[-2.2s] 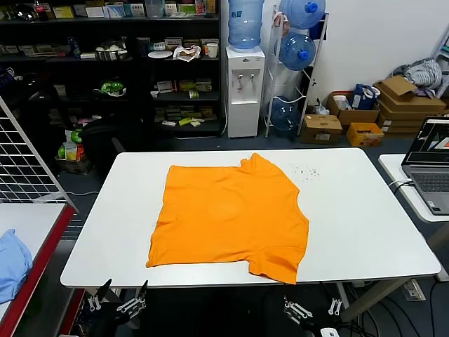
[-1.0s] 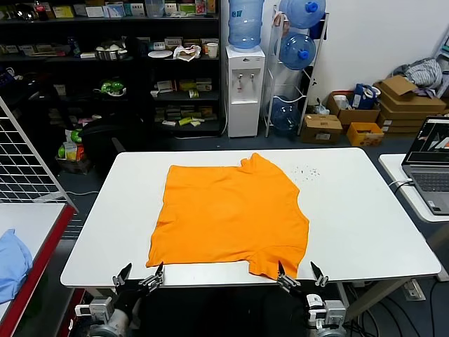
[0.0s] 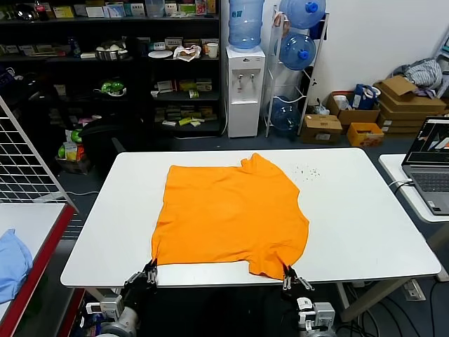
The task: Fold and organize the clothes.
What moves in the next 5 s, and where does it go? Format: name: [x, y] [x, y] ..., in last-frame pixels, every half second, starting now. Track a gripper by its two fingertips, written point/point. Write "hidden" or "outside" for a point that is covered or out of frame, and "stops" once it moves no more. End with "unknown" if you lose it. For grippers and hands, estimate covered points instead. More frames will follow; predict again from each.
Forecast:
robot's left gripper: [155, 261]/[158, 261] [152, 262]/[154, 262] [154, 260]/[155, 260] [156, 238]/[158, 238] [160, 218]/[161, 218] [155, 215]/[167, 215] [149, 231]/[174, 231] [148, 236]/[173, 235] [154, 236]/[172, 235] [161, 235]/[164, 235] [155, 236]/[156, 236]
robot's right gripper: [286, 260]/[284, 260] [297, 265]/[294, 265] [303, 261]/[300, 261] [296, 223]/[294, 223] [287, 204]/[284, 204] [294, 201]/[275, 200] [315, 217]/[288, 218] [316, 227]/[291, 227] [310, 229]/[291, 229] [305, 229]/[300, 229] [312, 234]/[310, 234]

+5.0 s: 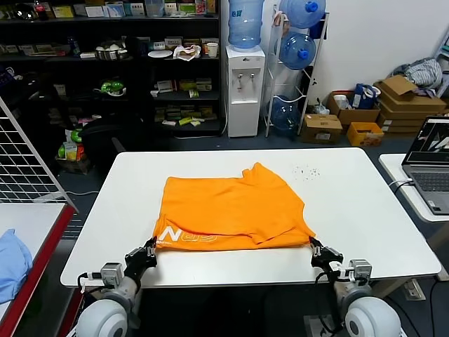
orange T-shirt: [233, 213] [232, 226] [234, 236] [234, 236] [234, 236] [234, 236] [234, 236] [234, 236] [234, 235] [234, 235] [234, 239]
robot's left gripper: [155, 236]/[156, 236] [146, 253]/[147, 253] [137, 257]/[150, 257] [133, 221]/[159, 219] [151, 191]/[174, 189] [155, 192]/[176, 190] [158, 196]/[178, 195] [166, 197]/[173, 197] [169, 195]/[171, 195] [163, 194]/[164, 194] [159, 200]/[161, 200]
robot's right gripper: [312, 234]/[310, 234] [321, 252]/[318, 252] [325, 245]/[312, 245] [320, 195]/[293, 194] [290, 171]/[267, 169] [276, 175]/[255, 174] [273, 179]/[252, 178] [266, 181]/[255, 181] [264, 177]/[262, 177] [274, 181]/[273, 180] [289, 195]/[287, 195]

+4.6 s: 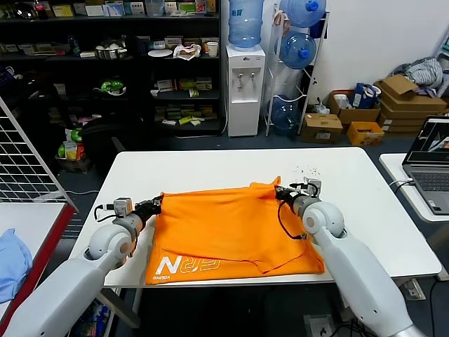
orange T-shirt: [234, 234] [234, 240] [237, 247] [238, 251] [239, 252] [239, 252] [239, 252] [234, 250] [194, 248] [154, 244] [156, 243]
robot's left gripper: [162, 194]/[163, 194] [161, 205]/[163, 205] [168, 222]/[169, 222] [160, 231]/[174, 233] [152, 238]/[178, 241] [155, 245]/[177, 247] [164, 248]/[172, 249] [164, 244]/[166, 244] [128, 236]/[130, 236] [74, 223]/[76, 223] [107, 224]/[109, 224]
robot's right gripper: [278, 183]/[276, 183] [291, 198]/[289, 198] [296, 213]/[294, 213] [308, 221]/[291, 221] [315, 224]/[289, 225] [316, 226]/[290, 227] [316, 226]/[290, 227] [314, 224]/[288, 224] [305, 215]/[280, 216] [300, 212]/[275, 213] [305, 217]/[279, 218]

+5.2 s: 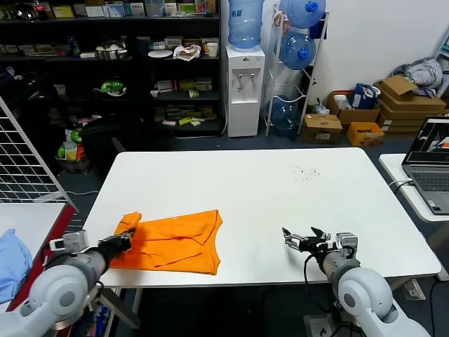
orange T-shirt: [167, 243] [177, 243] [179, 243] stops
robot's left gripper: [133, 228]/[135, 228] [177, 224]/[179, 224] [193, 225]/[194, 225] [194, 221]/[197, 220] [171, 221]/[188, 216] [134, 227]/[158, 225] [127, 232]/[149, 232] [129, 236]/[150, 236] [138, 238]/[153, 239] [147, 241]/[150, 241] [150, 230]/[151, 230]

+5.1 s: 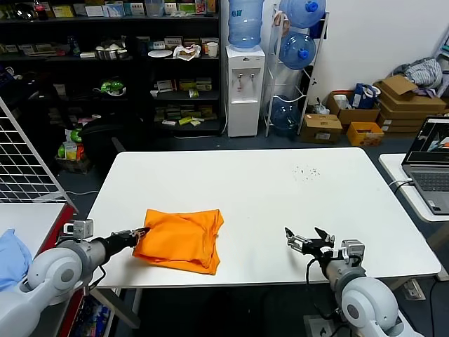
orange T-shirt: [180, 239] [152, 231] [116, 224] [113, 224] [109, 225] [175, 220] [230, 217] [241, 216] [246, 220] stops
robot's left gripper: [149, 227]/[150, 227] [125, 212]/[127, 212] [89, 202]/[91, 202] [63, 198]/[65, 198] [127, 206]/[129, 206] [222, 207]/[223, 207] [259, 205]/[260, 205] [268, 201]/[270, 201] [219, 192]/[236, 190] [145, 213]/[172, 215] [124, 256]/[155, 261]
robot's right gripper: [312, 222]/[285, 221] [310, 217]/[284, 218] [314, 213]/[287, 214] [316, 212]/[289, 213] [320, 217]/[292, 217] [326, 221]/[298, 220] [332, 222]/[302, 220] [332, 218]/[303, 218] [341, 216]/[311, 219] [365, 227]/[332, 230] [376, 247]/[340, 249]

